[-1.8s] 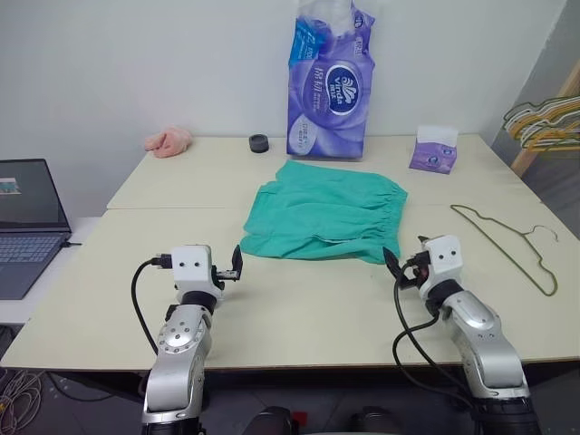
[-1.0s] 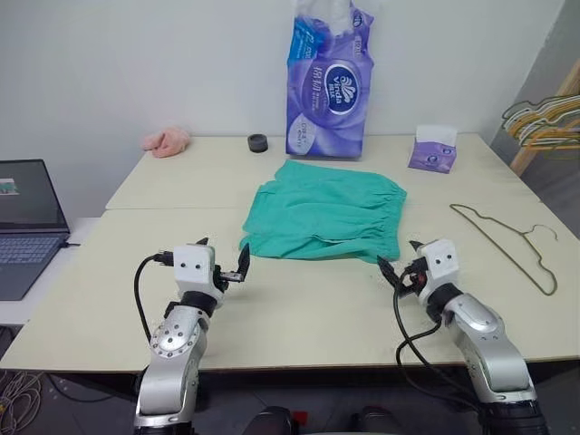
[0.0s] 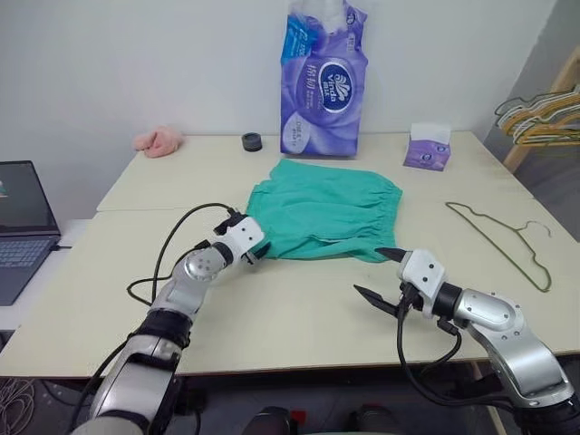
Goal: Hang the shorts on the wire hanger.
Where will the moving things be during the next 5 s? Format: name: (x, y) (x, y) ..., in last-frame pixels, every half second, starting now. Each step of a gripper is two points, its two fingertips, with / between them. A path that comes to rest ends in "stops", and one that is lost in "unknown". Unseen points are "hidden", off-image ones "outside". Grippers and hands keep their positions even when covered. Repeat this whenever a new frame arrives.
green shorts: (320, 213) (314, 212) (309, 210) (304, 223) (304, 262) (308, 289) (307, 292) (307, 295) stops
olive green wire hanger: (504, 240) (492, 234) (488, 232) (483, 229) (481, 227) (483, 226) (480, 224) (478, 222) (473, 220) (467, 220) (460, 226)
left gripper: (248, 224)/(271, 242) (253, 236)/(267, 253) (247, 228)/(254, 236) (243, 259)/(245, 262) (242, 339)/(244, 345) (251, 375)/(253, 384) (288, 323)/(295, 345) (324, 272)/(337, 307) (347, 239)/(364, 281) (341, 231)/(359, 272) (331, 226)/(349, 265)
right gripper: (353, 285)/(374, 249) (364, 278)/(384, 244) (366, 253)/(377, 238) (373, 254)/(378, 250) (386, 294)/(388, 291) (400, 317)/(404, 314) (438, 287)/(453, 281) (476, 256)/(502, 247) (500, 240)/(530, 231) (497, 247)/(511, 242) (494, 255)/(499, 252)

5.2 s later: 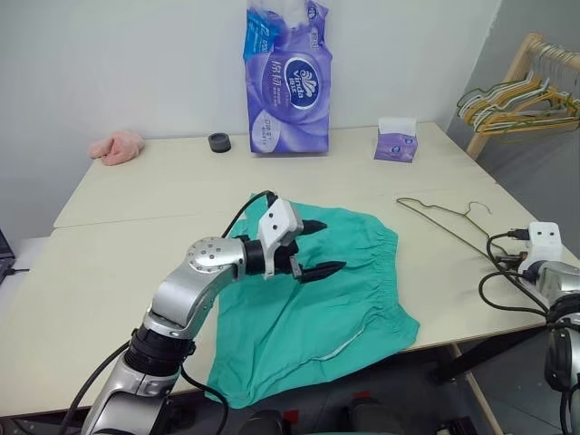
olive green wire hanger: (456, 229) (449, 229) (437, 230) (426, 239) (426, 243) (427, 243) (431, 240) (438, 236) (440, 231) (420, 225) (400, 220)
left gripper: (328, 226)/(346, 264) (297, 203)/(320, 231) (280, 193)/(301, 218) (302, 235)/(313, 270) (313, 245)/(323, 283) (314, 243)/(325, 280) (312, 236)/(325, 271) (309, 226)/(325, 257) (305, 214)/(326, 242) (306, 209)/(327, 226) (306, 203)/(328, 211)
right gripper: (494, 258)/(498, 256) (489, 259)/(493, 253) (482, 262)/(490, 250) (468, 273)/(475, 263) (452, 258)/(470, 241) (449, 252)/(459, 245) (457, 251)/(461, 247) (468, 249)/(471, 245) (472, 247)/(476, 243) (456, 241)/(459, 237) (440, 235)/(443, 231)

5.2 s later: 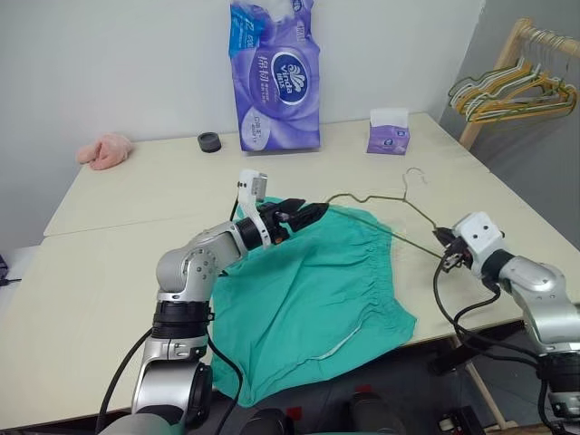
olive green wire hanger: (392, 217) (377, 222) (376, 222) (377, 220) (364, 200) (351, 180) (380, 214) (379, 235) (378, 247) (376, 246) (375, 243)
left gripper: (306, 200)/(329, 205) (318, 205)/(338, 209) (330, 206)/(332, 209) (326, 209)/(328, 212) (326, 188)/(328, 191) (325, 167)/(327, 171) (355, 216)/(357, 219) (361, 214)/(378, 233) (320, 214)/(338, 249) (299, 223)/(308, 262) (304, 226)/(312, 263)
right gripper: (433, 233)/(436, 228) (419, 233)/(421, 228) (419, 230)/(421, 227) (419, 227)/(421, 223) (415, 232)/(430, 217) (412, 237)/(438, 211) (431, 259)/(457, 229) (447, 271)/(473, 241) (407, 264)/(434, 248) (372, 261)/(385, 255) (367, 251)/(370, 248)

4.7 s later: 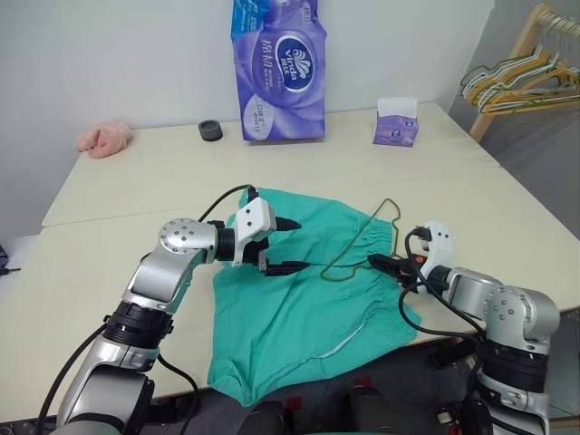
green shorts: (306, 292) (305, 292) (304, 292) (299, 292) (295, 293) (292, 293) (293, 292) (296, 292) (298, 292) (319, 295) (323, 295)
olive green wire hanger: (373, 246) (376, 241) (380, 239) (376, 237) (368, 236) (363, 235) (365, 235) (369, 235) (373, 236) (413, 246) (421, 248)
right gripper: (367, 259)/(370, 256) (368, 245)/(371, 242) (394, 246)/(397, 243) (394, 245)/(398, 242) (383, 242)/(387, 239) (379, 240)/(382, 237) (385, 242)/(390, 234) (394, 244)/(403, 231) (403, 247)/(415, 227) (454, 249)/(458, 245) (458, 242)/(461, 239)

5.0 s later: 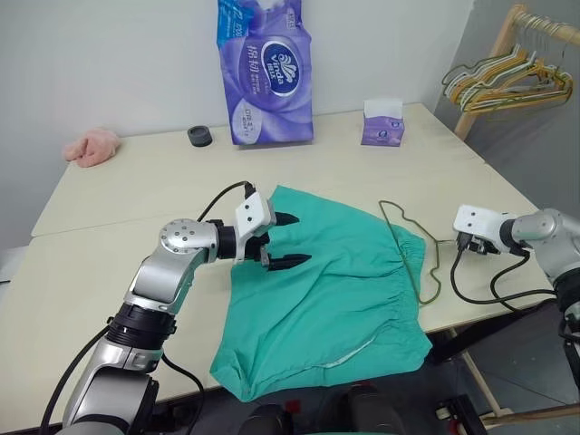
olive green wire hanger: (421, 248) (423, 247) (423, 247) (420, 250) (434, 209) (376, 207) (336, 207) (332, 208) (331, 211) (337, 219) (345, 233)
left gripper: (300, 219)/(313, 256) (304, 226)/(316, 262) (309, 227)/(319, 263) (309, 226)/(319, 263) (276, 180)/(300, 208) (279, 205)/(295, 233) (281, 225)/(291, 251) (284, 239)/(290, 253) (288, 251)/(290, 255) (289, 253)/(291, 257) (292, 259)/(293, 263)
right gripper: (458, 242)/(461, 239) (456, 252)/(479, 232) (427, 262)/(435, 258) (432, 258)/(436, 255) (446, 225)/(451, 215) (395, 205)/(398, 198) (360, 193)/(362, 189) (355, 194)/(357, 189) (352, 206)/(354, 193) (392, 241)/(404, 207) (386, 278)/(393, 243)

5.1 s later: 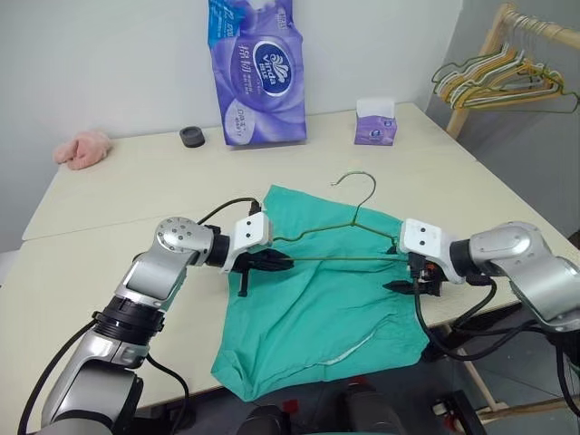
green shorts: (320, 295) (320, 295) (322, 295) (328, 293) (324, 293) (323, 293) (324, 292) (318, 291) (309, 291) (315, 288) (315, 287)
olive green wire hanger: (346, 237) (348, 247) (377, 239) (474, 261) (503, 306) (488, 288) (461, 286) (440, 272) (421, 243) (409, 243) (387, 237)
left gripper: (293, 260)/(294, 265) (294, 263)/(295, 267) (302, 220)/(309, 240) (290, 227)/(296, 245) (308, 251)/(311, 272) (306, 249)/(310, 270) (304, 243)/(308, 264) (298, 236)/(304, 255) (292, 217)/(299, 234) (289, 210)/(298, 228) (288, 205)/(297, 222)
right gripper: (382, 285)/(388, 251) (382, 275)/(384, 271) (402, 276)/(404, 272) (487, 314)/(490, 310) (510, 372)/(514, 369) (494, 353)/(498, 350) (477, 350)/(480, 345) (453, 331)/(456, 326) (433, 298)/(436, 294) (438, 291)/(440, 288) (419, 277)/(422, 274)

